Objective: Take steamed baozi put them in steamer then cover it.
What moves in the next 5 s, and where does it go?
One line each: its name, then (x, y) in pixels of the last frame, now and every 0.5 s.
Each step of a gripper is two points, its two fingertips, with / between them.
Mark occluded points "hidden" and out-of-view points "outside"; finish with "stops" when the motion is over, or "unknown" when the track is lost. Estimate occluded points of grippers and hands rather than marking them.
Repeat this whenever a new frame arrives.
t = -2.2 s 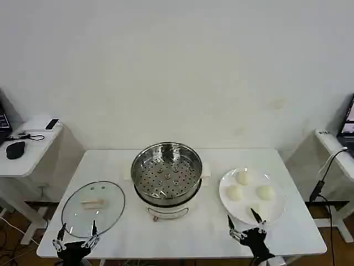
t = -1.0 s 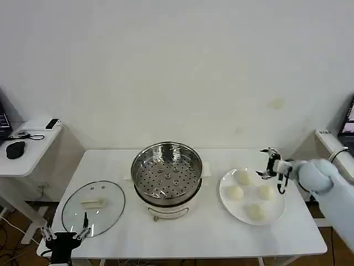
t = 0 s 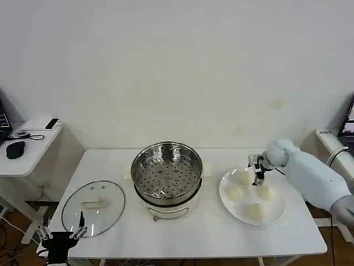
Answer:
white baozi: (244, 178) (244, 178) (244, 170) (230, 149) (197, 137) (171, 148) (165, 156) (165, 158) stops
robot's left gripper: (55, 208)/(82, 209) (54, 209)/(82, 209) (56, 208)/(84, 209) (59, 206)/(86, 207) (57, 203)/(85, 204) (54, 203)/(82, 204) (54, 204)/(81, 205) (54, 204)/(82, 204) (55, 201)/(83, 201) (60, 193)/(87, 195) (60, 191)/(86, 194)
robot's right gripper: (249, 186)/(246, 171) (245, 185)/(243, 173) (246, 177)/(243, 164) (229, 149)/(225, 135) (187, 147)/(181, 133) (171, 161)/(161, 150) (170, 163)/(159, 154) (171, 164)/(157, 155) (179, 152)/(165, 140) (224, 159)/(216, 142) (246, 186)/(240, 169)

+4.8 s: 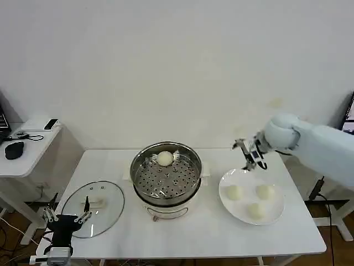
white baozi: (235, 193) (235, 193) (235, 193) (235, 193) (235, 187) (208, 179) (181, 171) (154, 163) (147, 173) stops
robot's left gripper: (61, 192)/(88, 194) (55, 192)/(83, 195) (53, 193)/(80, 195) (53, 194)/(80, 196) (55, 192)/(82, 194) (59, 187)/(86, 190) (56, 186)/(83, 189) (52, 185)/(80, 188) (51, 186)/(79, 188) (56, 184)/(83, 187) (56, 183)/(83, 187)
robot's right gripper: (242, 176)/(236, 158) (245, 196)/(240, 178) (236, 202)/(232, 185) (234, 201)/(232, 187) (235, 191)/(233, 178) (218, 162)/(217, 148) (176, 160)/(175, 145) (151, 175)/(150, 160) (144, 183)/(144, 165) (154, 172)/(153, 154) (200, 166)/(196, 148)

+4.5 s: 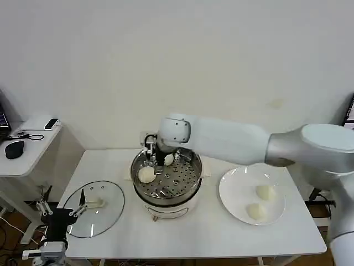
white baozi: (256, 211) (256, 211) (256, 211) (256, 211) (256, 211) (257, 206) (257, 201) (244, 173) (208, 153) (183, 162) (171, 180)
robot's left gripper: (56, 184)/(83, 187) (56, 183)/(83, 187) (62, 186)/(87, 189) (62, 191)/(88, 194) (60, 192)/(86, 196) (59, 192)/(85, 196) (62, 191)/(87, 195) (60, 189)/(86, 193) (55, 190)/(82, 193) (50, 191)/(77, 193) (45, 192)/(73, 194)
robot's right gripper: (154, 172)/(153, 154) (200, 166)/(196, 148) (248, 189)/(242, 170) (263, 217)/(256, 198) (262, 222)/(256, 204) (258, 221)/(253, 205) (260, 217)/(256, 204) (247, 179)/(244, 165) (205, 156)/(200, 142) (175, 176)/(165, 164) (171, 193)/(159, 184)

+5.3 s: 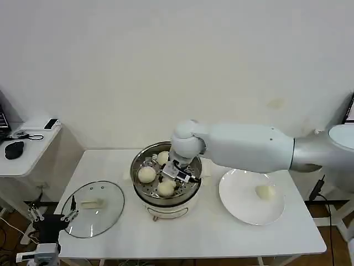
white baozi: (266, 192) (266, 192) (266, 192) (266, 192) (266, 192) (266, 192) (266, 192) (259, 183) (244, 162) (211, 150) (187, 157)
robot's left gripper: (46, 192)/(74, 193) (45, 191)/(73, 193) (49, 188)/(77, 191) (56, 186)/(83, 189) (57, 188)/(83, 192) (54, 189)/(81, 193) (53, 190)/(80, 193) (53, 191)/(80, 194) (57, 187)/(83, 191) (56, 186)/(82, 189) (54, 185)/(81, 188)
robot's right gripper: (175, 195)/(158, 186) (180, 185)/(163, 174) (198, 164)/(186, 149) (244, 169)/(237, 152) (265, 189)/(261, 172) (268, 198)/(264, 181) (264, 201)/(261, 185) (266, 200)/(264, 187) (252, 174)/(250, 160) (208, 155)/(207, 140) (181, 167)/(180, 153)

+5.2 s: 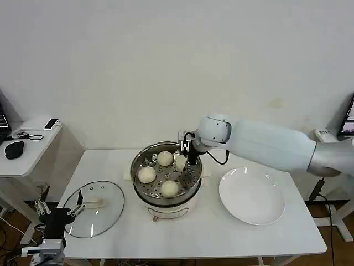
robot's left gripper: (53, 185)/(81, 188) (54, 185)/(81, 187) (55, 184)/(82, 187) (54, 187)/(80, 189) (58, 196)/(80, 202) (76, 200)/(87, 211) (87, 198)/(92, 210) (89, 193)/(92, 205) (93, 190)/(94, 195) (92, 191)/(92, 191) (91, 189)/(91, 189)
robot's right gripper: (180, 172)/(181, 157) (180, 178)/(181, 161) (174, 165)/(177, 147) (173, 147)/(183, 130) (216, 150)/(235, 141) (262, 176)/(285, 173) (269, 189)/(292, 187) (269, 196)/(292, 195) (266, 200)/(289, 200) (263, 201)/(286, 200) (261, 202)/(283, 201)

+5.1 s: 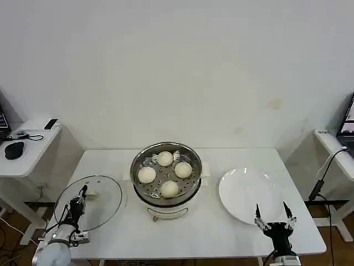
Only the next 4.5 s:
glass lid with cream handle: (88, 203) (68, 189) (85, 177) (114, 167) (150, 167) (164, 169) stops
robot's left gripper: (90, 188)/(90, 188) (70, 177)/(70, 177) (66, 155)/(66, 155) (108, 148)/(108, 148) (149, 148)/(149, 148) (165, 149)/(165, 149) (168, 152)/(168, 152) (168, 144)/(170, 158) (163, 146)/(165, 161) (153, 153)/(161, 168)
robot's right gripper: (260, 202)/(283, 200) (261, 202)/(283, 200) (260, 204)/(283, 201) (262, 206)/(286, 203) (255, 207)/(278, 204) (251, 209)/(273, 205) (247, 210)/(268, 206) (244, 210)/(265, 206) (242, 211)/(263, 207) (241, 213)/(261, 209)

